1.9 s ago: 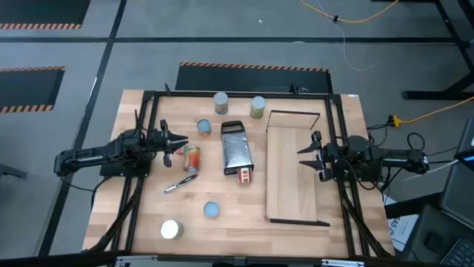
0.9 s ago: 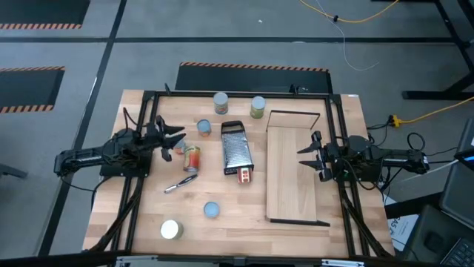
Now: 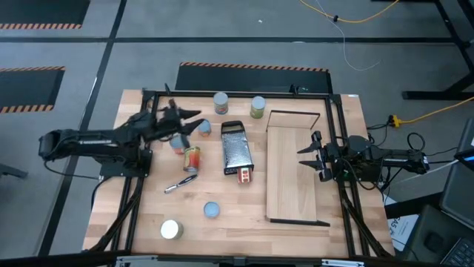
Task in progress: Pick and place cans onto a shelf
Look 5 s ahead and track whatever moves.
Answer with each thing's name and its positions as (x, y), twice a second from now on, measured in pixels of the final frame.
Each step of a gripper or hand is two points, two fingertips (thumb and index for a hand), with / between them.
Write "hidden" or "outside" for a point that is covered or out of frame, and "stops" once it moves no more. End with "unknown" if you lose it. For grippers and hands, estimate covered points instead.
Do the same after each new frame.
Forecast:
silver-topped food can: (221, 103) (221, 103) (221, 103) (220, 103) (219, 103) (218, 102) (222, 100) (230, 105) (240, 123) (242, 134) (244, 143)
robot's left gripper: (203, 111)/(206, 118) (215, 93)/(218, 100) (218, 99)/(220, 106) (220, 104)/(221, 110) (219, 104)/(219, 107) (218, 105)/(218, 105) (224, 101)/(224, 101) (232, 107)/(232, 107) (241, 131)/(241, 131) (242, 145)/(242, 145) (242, 147)/(242, 147)
robot's right gripper: (299, 162)/(297, 153) (299, 162)/(297, 153) (299, 162)/(297, 153) (299, 162)/(297, 153) (299, 162)/(297, 153) (299, 162)/(297, 153) (303, 158)/(301, 149) (306, 147)/(305, 137) (281, 135)/(282, 125) (256, 147)/(255, 137) (249, 151)/(247, 142)

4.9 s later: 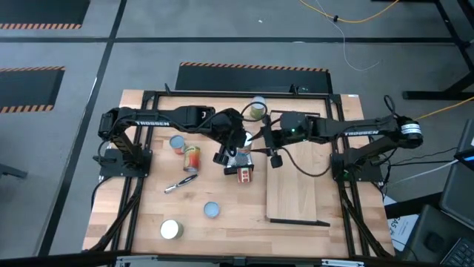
silver-topped food can: (244, 143) (243, 144) (243, 146) (245, 144) (252, 142) (273, 139) (286, 137) (296, 135) (303, 134) stops
robot's right gripper: (250, 151)/(248, 141) (248, 153)/(245, 144) (247, 150)/(246, 147) (247, 149)/(247, 149) (249, 149)/(249, 149) (275, 144)/(275, 144) (299, 141)/(299, 141) (304, 142)/(304, 141) (303, 138)/(303, 138) stops

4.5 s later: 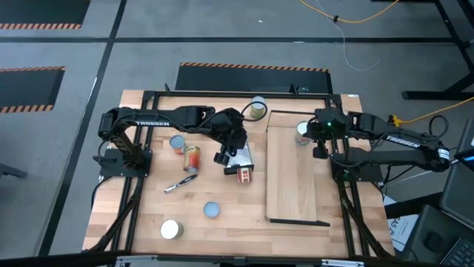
robot's left gripper: (244, 145)/(242, 148) (244, 145)/(243, 148) (244, 145)/(242, 149) (244, 145)/(242, 149) (244, 145)/(242, 149) (244, 145)/(243, 149) (251, 138)/(250, 142) (259, 108)/(259, 112) (261, 97)/(262, 103) (258, 101)/(258, 107) (259, 107)/(258, 112)

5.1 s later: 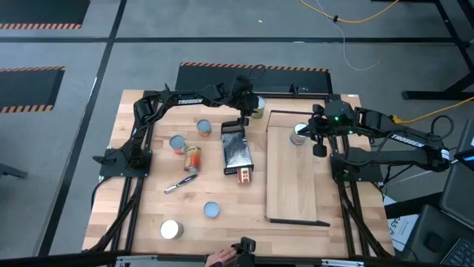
green can: (258, 108) (258, 108) (255, 106) (252, 102) (251, 109) (261, 122) (274, 136) (277, 139) stops
human hand: (232, 260)/(236, 250) (230, 259)/(234, 249) (229, 260)/(233, 252) (227, 264)/(230, 258) outside outside outside outside outside outside outside
robot's left gripper: (258, 107)/(258, 112) (257, 107)/(256, 111) (256, 108)/(256, 109) (255, 103)/(255, 103) (253, 110)/(253, 110) (259, 130)/(259, 130) (274, 140)/(274, 140) (276, 141)/(276, 141) stops
robot's right gripper: (298, 135)/(298, 133) (298, 135)/(298, 133) (298, 135)/(298, 133) (298, 135)/(298, 133) (298, 135)/(299, 133) (298, 135)/(298, 133) (298, 135)/(298, 133) (297, 136)/(297, 134) (287, 134)/(287, 132) (277, 136)/(277, 134) (277, 139)/(277, 138)

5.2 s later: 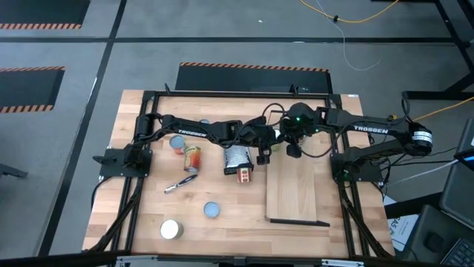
green can: (274, 140) (276, 141) (277, 141) (277, 140) (278, 140) (278, 137) (278, 136) (278, 135) stops
robot's left gripper: (277, 142)/(277, 143) (278, 140)/(278, 141) (266, 121)/(266, 121) (263, 130)/(263, 130) (270, 138)/(270, 138) (271, 141)/(271, 141) (271, 139)/(271, 139) (274, 134)/(274, 135) (274, 135)/(274, 135) (256, 132)/(256, 132) (209, 152)/(209, 153)
robot's right gripper: (278, 140)/(278, 139) (280, 139)/(280, 139) (283, 142)/(283, 142) (280, 154)/(280, 154) (282, 147)/(282, 147) (287, 141)/(287, 140) (288, 138)/(288, 137) (288, 136)/(288, 135) (290, 131)/(290, 131) (287, 138)/(287, 138) (286, 139)/(286, 138)

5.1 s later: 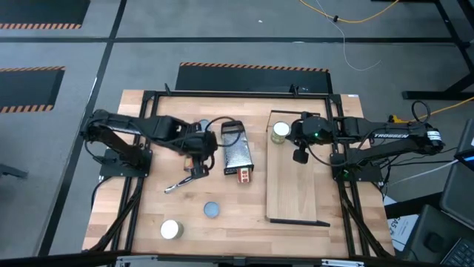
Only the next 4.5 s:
tall red and orange can: (192, 159) (192, 159) (192, 159) (191, 160) (191, 161) (190, 162) (187, 161) (186, 160) (195, 153) (205, 146)
robot's left gripper: (208, 154)/(209, 155) (205, 143)/(207, 150) (198, 136)/(199, 142) (194, 141)/(195, 145) (195, 142)/(196, 146) (193, 149)/(194, 152) (194, 151)/(194, 153) (194, 152)/(194, 152) (204, 150)/(204, 150) (215, 144)/(215, 144)

